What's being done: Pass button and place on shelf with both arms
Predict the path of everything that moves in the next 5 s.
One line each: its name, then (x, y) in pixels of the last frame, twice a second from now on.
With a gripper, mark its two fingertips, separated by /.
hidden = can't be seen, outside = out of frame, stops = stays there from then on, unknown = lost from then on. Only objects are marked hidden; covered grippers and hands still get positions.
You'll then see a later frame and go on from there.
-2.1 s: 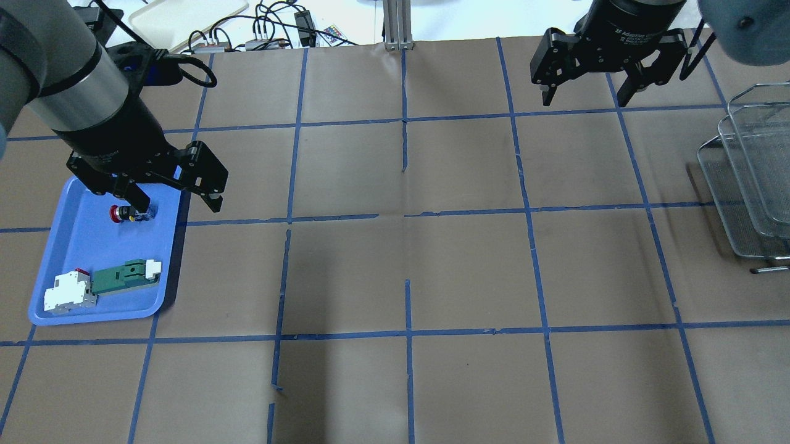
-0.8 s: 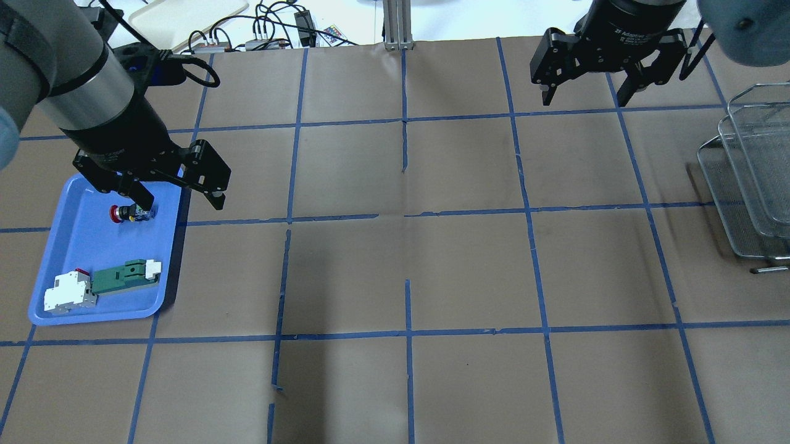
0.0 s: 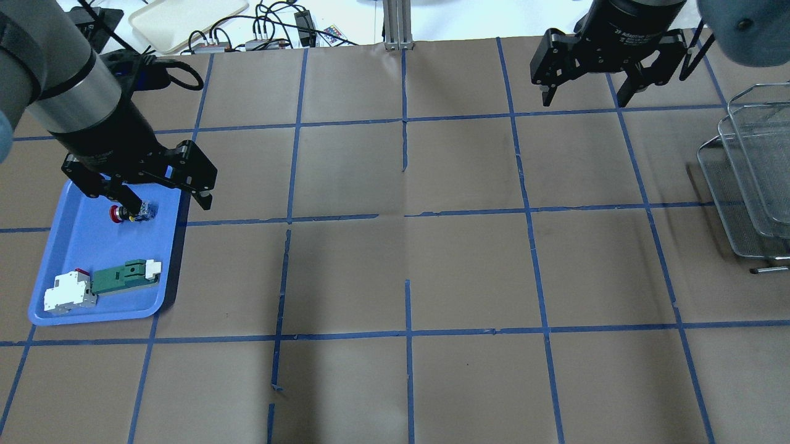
red-capped push button: (131, 212) (131, 212) (131, 212) (131, 212) (131, 212) (131, 212) (131, 212) (131, 212) (131, 212) (131, 205) (186, 161)
robot's left gripper: (142, 208)/(207, 203) (55, 208)/(117, 186) outside/(43, 175) (28, 210)/(50, 165) (62, 208)/(71, 166) (96, 215)/(99, 177) (112, 224)/(116, 188) (115, 227)/(120, 191) (122, 220)/(124, 205) (126, 207)/(128, 191) (172, 166)/(175, 149)

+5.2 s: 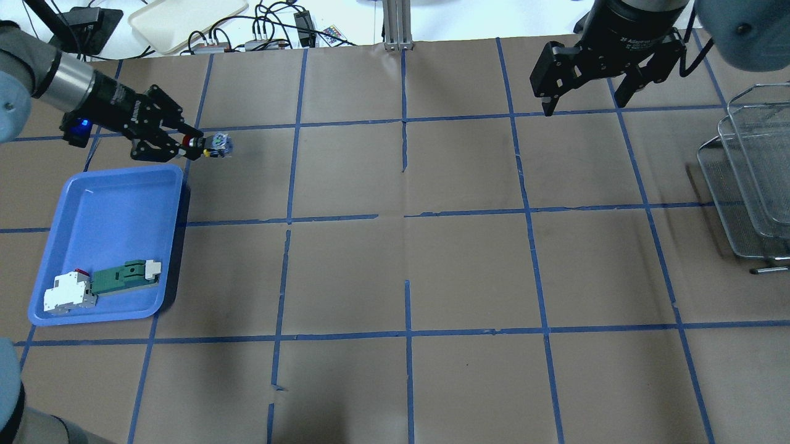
red-capped push button: (207, 146) (283, 144) (359, 142) (434, 141) (452, 139) (462, 140) (469, 142) stops
robot's left gripper: (202, 155)/(204, 137) (308, 147)/(309, 128) (378, 152)/(377, 132) (421, 156)/(418, 135) (441, 154)/(438, 133) (452, 158)/(448, 136) (452, 157)/(449, 135) (453, 156)/(449, 134) (453, 155)/(449, 133) stops
robot's right gripper: (549, 111)/(616, 102) (541, 122)/(598, 99) (541, 141)/(574, 100) (530, 147)/(533, 97) (506, 146)/(493, 95) (494, 149)/(481, 99) (496, 168)/(484, 121) (493, 174)/(481, 128) (487, 176)/(477, 133) (480, 166)/(475, 143) (480, 164)/(475, 143)

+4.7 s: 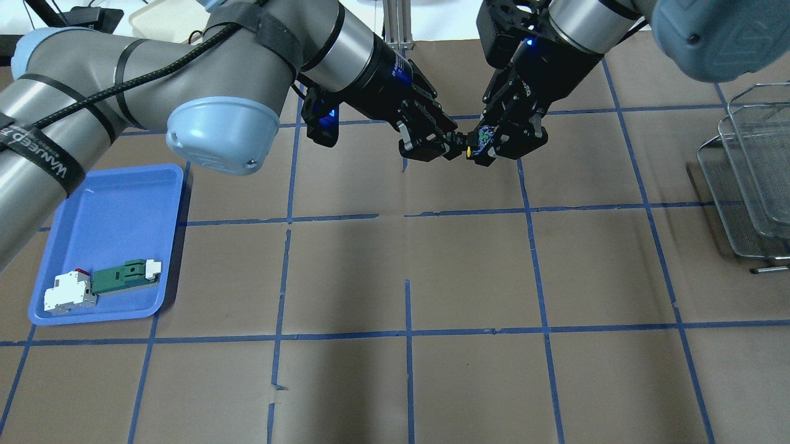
red-capped push button: (470, 142) (472, 141) (489, 137) (591, 123) (707, 129) (787, 148) (789, 156) (789, 171) stops
robot's left gripper: (456, 154)/(452, 132) (455, 153)/(448, 106) (448, 153)/(439, 101) (390, 158)/(388, 111) (261, 168)/(287, 119) (154, 185)/(207, 150) (117, 200)/(180, 170) (124, 206)/(189, 193) (139, 207)/(201, 198) (155, 222)/(218, 219) (160, 226)/(223, 226)
robot's right gripper: (480, 164)/(475, 143) (480, 164)/(475, 143) (502, 158)/(498, 137) (605, 138)/(600, 118) (742, 139)/(735, 120) outside outside outside outside (702, 135)/(704, 87) (563, 133)/(591, 85)

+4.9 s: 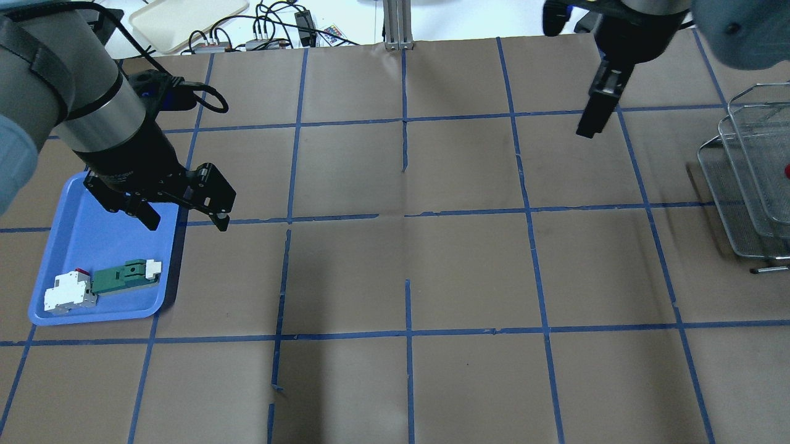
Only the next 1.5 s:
robot's right gripper: (587, 133)/(608, 83) (542, 118)/(594, 86) (551, 109)/(615, 102) (566, 110)/(633, 107)

